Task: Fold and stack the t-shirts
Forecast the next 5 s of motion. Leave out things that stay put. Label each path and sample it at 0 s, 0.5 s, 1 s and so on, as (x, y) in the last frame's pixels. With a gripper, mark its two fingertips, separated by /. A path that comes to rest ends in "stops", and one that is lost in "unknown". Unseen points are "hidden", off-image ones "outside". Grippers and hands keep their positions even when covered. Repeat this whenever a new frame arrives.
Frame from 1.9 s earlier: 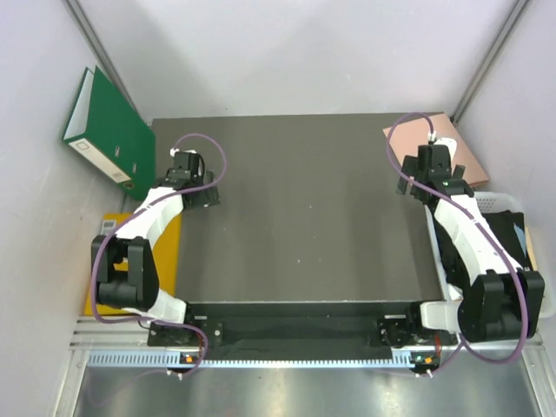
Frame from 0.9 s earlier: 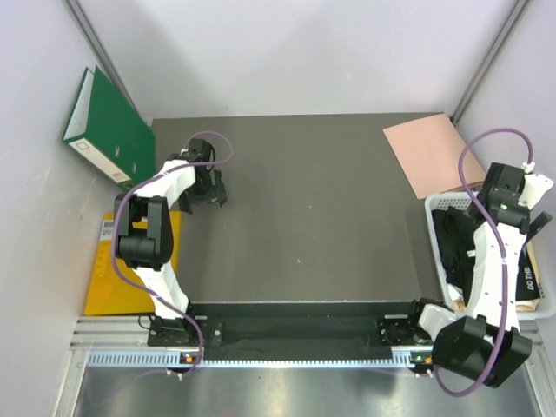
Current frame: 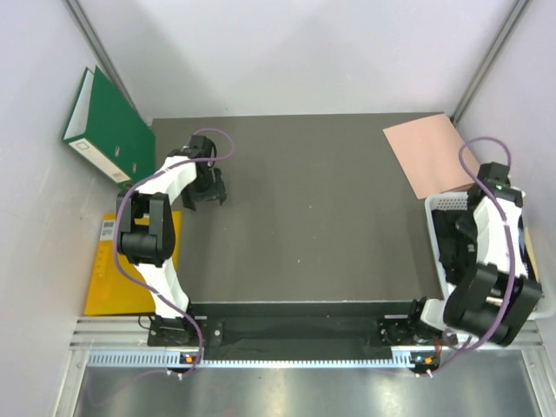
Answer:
black printed t-shirt: (483, 252) (497, 226) (386, 205) (305, 219) (305, 221) (305, 221) (305, 221) (303, 213) (309, 206) (331, 199) (311, 145)
robot's left gripper: (196, 209)/(220, 204) (195, 207)/(222, 201) (199, 200)/(226, 194) (199, 199)/(227, 193) (237, 201)/(262, 197) (255, 215)/(274, 209) (255, 224)/(272, 219) (266, 216)/(266, 216) (279, 162)/(279, 162) (372, 146)/(372, 146) (262, 56)/(262, 56)
robot's right gripper: (472, 241)/(472, 242) (511, 205)/(512, 206) (381, 180)/(382, 180) (268, 221)/(289, 209) (304, 187)/(333, 182) (311, 194)/(340, 190) (315, 199)/(344, 196) (315, 197)/(344, 195) (340, 190)/(370, 194) (391, 194)/(419, 208) (389, 197)/(416, 211)

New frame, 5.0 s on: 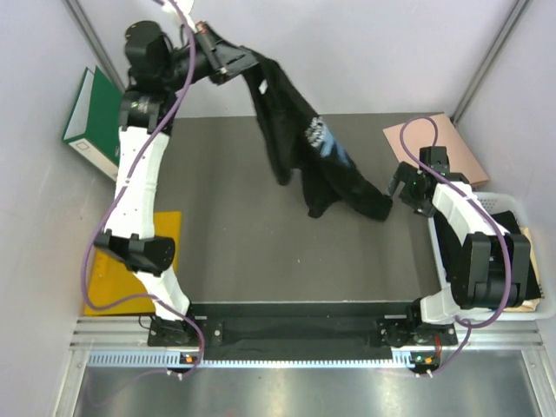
black printed t-shirt: (314, 145) (246, 150) (330, 167) (326, 202) (300, 220) (283, 223) (275, 223) stops
robot's left gripper: (261, 56)/(261, 56) (243, 76)/(243, 76) (371, 109)/(371, 109) (267, 94)/(267, 94) (204, 197)/(204, 197) (172, 212)/(190, 194) (205, 197)/(230, 184) (284, 216)/(307, 224) (314, 234)/(329, 245) (309, 239)/(324, 251) (312, 246)/(312, 246)
robot's right gripper: (389, 197)/(416, 211) (389, 196)/(416, 210) (389, 196)/(417, 210) (389, 195)/(416, 209) (373, 204)/(401, 214) (360, 215)/(388, 223) (355, 216)/(355, 216) (354, 203)/(355, 203) (362, 202)/(362, 202) stops

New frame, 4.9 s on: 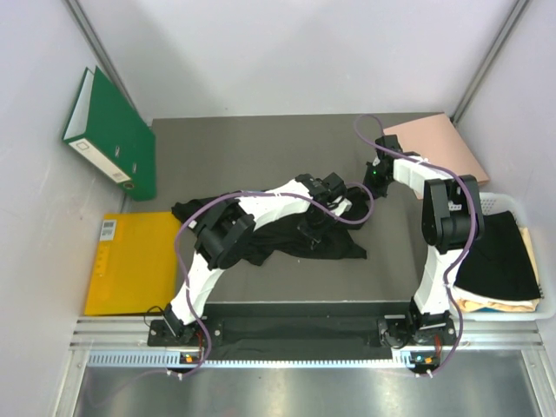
black printed t-shirt: (276, 222) (276, 222) (276, 222) (276, 222) (271, 216) (272, 209) (299, 174) (302, 152) (306, 191) (306, 209) (305, 213)
robot's left gripper: (313, 247)/(313, 247) (281, 210)/(281, 210) (246, 206)/(268, 210) (263, 209)/(263, 209) (220, 184)/(220, 184) (201, 157)/(201, 157) (186, 115)/(186, 115) (154, 83)/(154, 83) (104, 115)/(104, 115) (140, 77)/(140, 77) (224, 126)/(224, 126)
robot's right gripper: (361, 198)/(362, 199) (362, 199)/(362, 199) (361, 199)/(362, 199) (360, 199)/(361, 199) (367, 199)/(367, 200) (375, 181)/(376, 181) (388, 136)/(388, 136) (442, 96)/(443, 96) (481, 150)/(482, 150) (449, 161)/(449, 161) (378, 156)/(379, 156)

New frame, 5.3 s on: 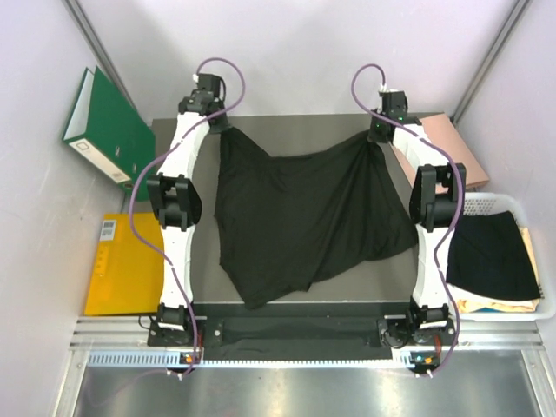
black printed t-shirt: (304, 215) (303, 206) (308, 216) (314, 220) (319, 223) stops
robot's left gripper: (221, 131)/(221, 131) (211, 129)/(211, 129) (225, 171)/(225, 171) (230, 206)/(230, 206) (235, 234)/(235, 234) (219, 260)/(248, 261) (220, 245)/(251, 246) (220, 241)/(251, 241) (220, 240)/(251, 240) (223, 233)/(253, 234) (207, 226)/(236, 221)
robot's right gripper: (372, 138)/(372, 138) (376, 148)/(376, 148) (378, 162)/(378, 162) (384, 156)/(384, 156) (371, 151)/(396, 155) (375, 148)/(402, 154) (356, 137)/(374, 144) (364, 148)/(364, 148) (374, 142)/(374, 142) (389, 182)/(390, 182) (399, 178)/(409, 181)

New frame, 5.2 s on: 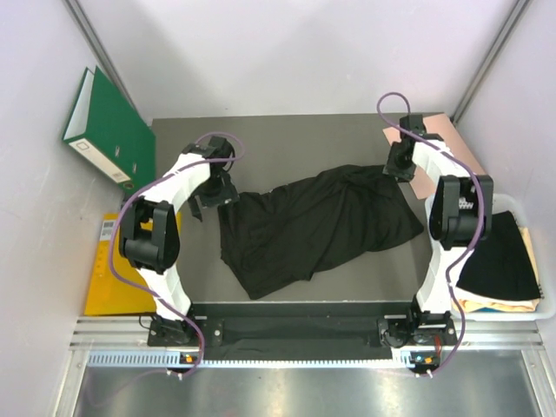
black printed t-shirt: (316, 225) (309, 220) (302, 215) (302, 203) (302, 200) (302, 200) (301, 200) (302, 191) stops
robot's left gripper: (202, 220)/(230, 211) (226, 218)/(238, 213) (219, 201)/(219, 201) (213, 175)/(236, 165) (203, 217)/(228, 202) (216, 258)/(235, 245) (233, 247)/(233, 247) (236, 188)/(237, 188) (226, 210)/(247, 194) (231, 225)/(239, 220) (248, 232)/(261, 223)
robot's right gripper: (388, 178)/(398, 181) (383, 178)/(387, 180) (384, 178)/(385, 179) (376, 167)/(388, 172) (383, 169)/(408, 180) (377, 206)/(400, 219) (383, 216)/(383, 216) (379, 208)/(379, 208) (375, 206)/(375, 206) (371, 205)/(371, 206) (370, 204)/(370, 205)

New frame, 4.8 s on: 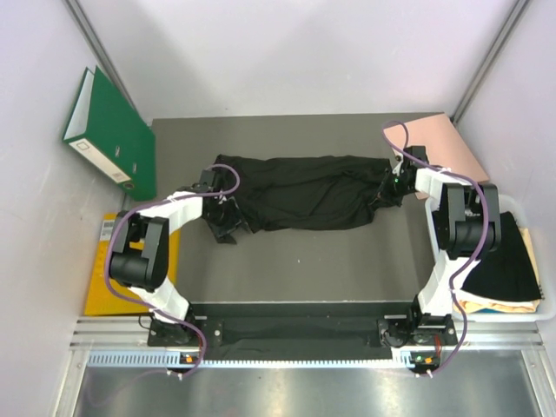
black printed t-shirt: (302, 191) (302, 191) (300, 192) (297, 194) (297, 194) (297, 193) (297, 192) (298, 192) (297, 193) (295, 196) (293, 197)
robot's left gripper: (237, 242)/(250, 232) (262, 222)/(262, 222) (246, 231)/(246, 231) (220, 257)/(240, 247) (220, 257)/(237, 250) (226, 240)/(242, 233) (226, 232)/(241, 225) (231, 227)/(240, 223) (234, 223)/(234, 223) (213, 232)/(213, 232) (200, 261)/(200, 261)

